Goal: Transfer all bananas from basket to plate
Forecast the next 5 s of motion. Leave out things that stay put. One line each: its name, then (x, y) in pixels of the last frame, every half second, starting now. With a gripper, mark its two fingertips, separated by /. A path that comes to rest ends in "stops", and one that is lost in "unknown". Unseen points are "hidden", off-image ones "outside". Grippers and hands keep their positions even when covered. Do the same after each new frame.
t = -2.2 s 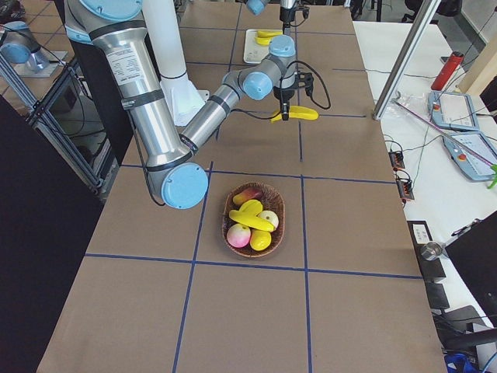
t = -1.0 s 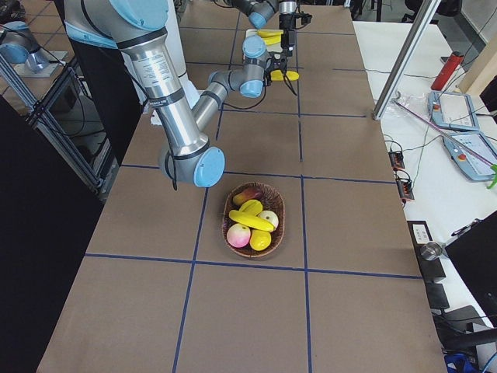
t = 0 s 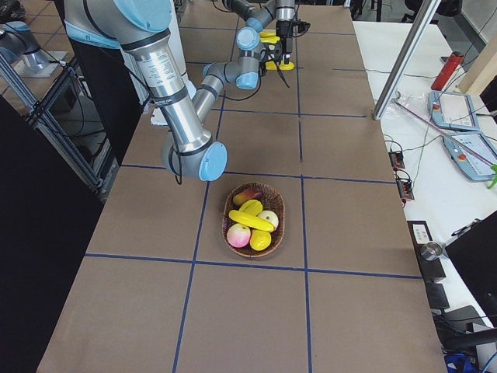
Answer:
curved yellow banana: (279, 66) (278, 66) (278, 65) (279, 65) (283, 59) (289, 51) (295, 42) (281, 41) (275, 42) (273, 44) (272, 45)
robot's left gripper: (279, 65)/(285, 65) (277, 69)/(282, 69) (277, 71)/(280, 71) (278, 70)/(280, 70) (283, 68)/(285, 68) (295, 57)/(298, 58) (298, 46)/(301, 47) (285, 42)/(288, 44) (279, 42)/(281, 44) (278, 40)/(283, 44) (281, 30)/(287, 35)
robot's right gripper: (265, 62)/(265, 70) (265, 61)/(265, 69) (265, 61)/(265, 69) (267, 56)/(266, 74) (270, 57)/(269, 76) (277, 69)/(273, 87) (282, 86)/(278, 102) (287, 105)/(286, 121) (288, 110)/(288, 126) stops

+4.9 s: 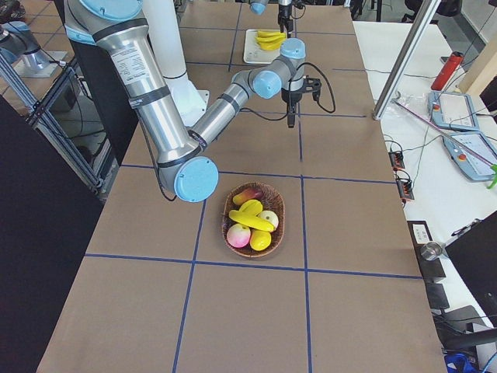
long yellow banana: (252, 221) (252, 221) (252, 221) (252, 221) (252, 221) (252, 221) (252, 221) (253, 221) (256, 218) (257, 214) (256, 207)
robot's left gripper: (280, 33)/(286, 38) (282, 21)/(285, 25) stops
robot's right gripper: (291, 110)/(290, 127) (287, 130)/(289, 147) (262, 171)/(265, 190) (250, 198)/(246, 219) (253, 210)/(243, 231) (249, 209)/(238, 230) (240, 210)/(230, 230) (240, 207)/(231, 227) (241, 210)/(232, 228) (240, 215)/(235, 225) (240, 208)/(236, 218)

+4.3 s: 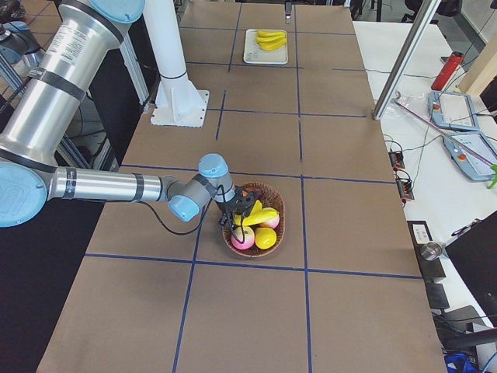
long yellow banana: (257, 217) (256, 209) (255, 202) (268, 176) (286, 144) (298, 115) (294, 96) (291, 76) (289, 68) stops
robot's left gripper: (286, 20)/(286, 24) (286, 20)/(286, 24) (285, 20)/(286, 24) (287, 20)/(288, 24) (290, 30)/(291, 33) (296, 34)/(299, 36) (297, 46)/(303, 46) (294, 54)/(302, 53) (291, 59)/(299, 59) (289, 64)/(296, 64) (289, 67)/(294, 67)
robot's right gripper: (240, 214)/(234, 226) (240, 211)/(236, 221) (238, 199)/(234, 208) (256, 169)/(252, 178) (280, 128)/(278, 137) (283, 101)/(282, 109) (280, 82)/(279, 89) (275, 72)/(273, 79) (274, 68)/(272, 76) stops

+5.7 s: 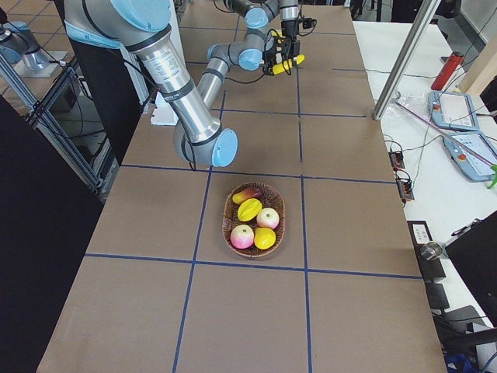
long yellow banana: (288, 64) (291, 54) (294, 44) (284, 43) (272, 45) (269, 47) (271, 48) stops
robot's left gripper: (290, 67)/(293, 67) (292, 65)/(295, 65) (297, 52)/(301, 53) (288, 44)/(293, 45) (277, 43)/(281, 45) (273, 43)/(276, 45) (275, 47)/(278, 50) (279, 36)/(285, 42) (287, 12)/(289, 18) outside outside
robot's right gripper: (274, 65)/(272, 73) (280, 58)/(275, 76) (291, 66)/(285, 83) (299, 86)/(295, 101) (308, 107)/(307, 124) (309, 122)/(311, 140) (309, 122)/(311, 140) (309, 123)/(311, 141) (304, 150)/(309, 170) (281, 208)/(289, 232) (258, 248)/(263, 276)

